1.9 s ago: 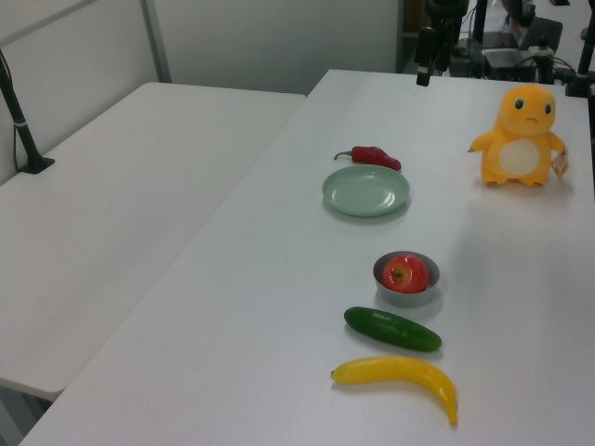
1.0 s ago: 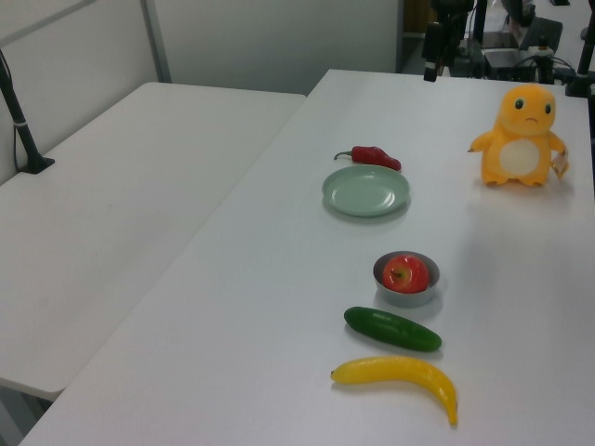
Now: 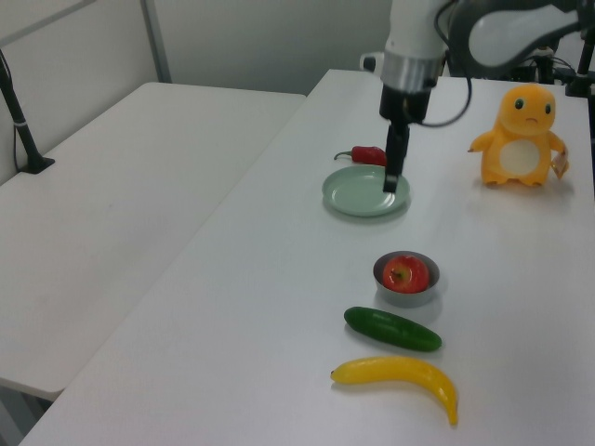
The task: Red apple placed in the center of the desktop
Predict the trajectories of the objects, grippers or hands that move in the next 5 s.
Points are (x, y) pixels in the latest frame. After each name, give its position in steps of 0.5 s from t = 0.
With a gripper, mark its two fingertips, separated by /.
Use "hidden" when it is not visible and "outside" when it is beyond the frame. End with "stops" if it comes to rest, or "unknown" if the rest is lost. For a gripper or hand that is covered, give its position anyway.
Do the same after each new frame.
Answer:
red apple: (405, 277) (405, 277) (405, 277) (405, 277) (404, 276) (401, 274) (400, 274) (396, 270) (393, 260) (387, 221) (380, 193)
gripper: (390, 165)/(387, 186) (413, 218)/(422, 245) (412, 238)/(426, 268) (404, 242)/(419, 273) (398, 252)/(415, 284) (394, 256)/(409, 283) (394, 257)/(408, 283) (391, 253)/(405, 279) (388, 244)/(401, 270) (383, 208)/(394, 234) (379, 176)/(385, 199)

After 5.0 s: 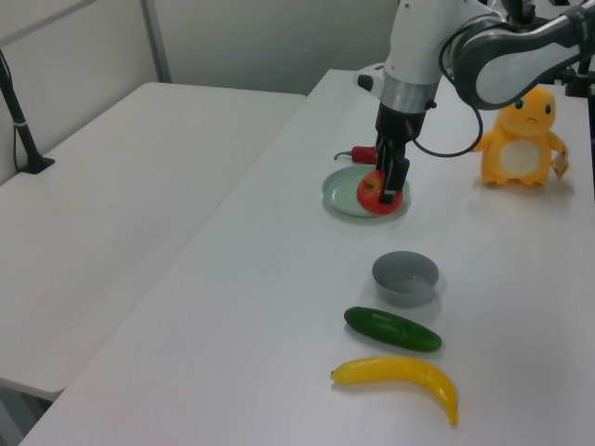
red apple: (379, 192) (417, 188) (441, 203) (447, 211) (448, 210) (448, 213) (439, 225) (448, 221) (451, 223) stops
gripper: (379, 177)/(385, 200) (409, 180)/(413, 202) (441, 189)/(447, 210) (446, 200)/(451, 220) (446, 196)/(452, 216) (446, 197)/(452, 218) (445, 193)/(453, 218) (445, 192)/(452, 217) (432, 170)/(439, 196) (447, 105)/(446, 126) (458, 60)/(440, 75)

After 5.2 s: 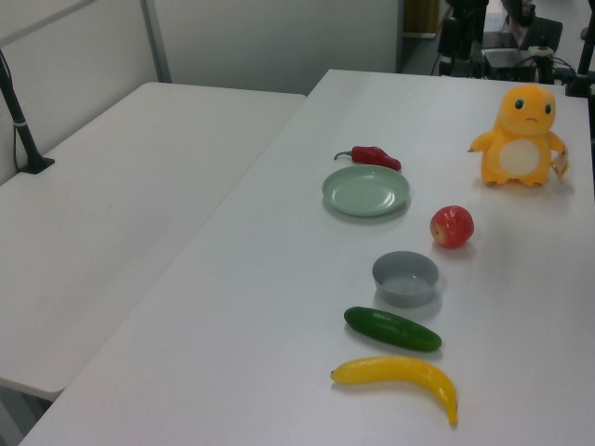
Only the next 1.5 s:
gripper: (462, 60)/(446, 74) (456, 60)/(444, 69) (451, 69)/(440, 80) unknown

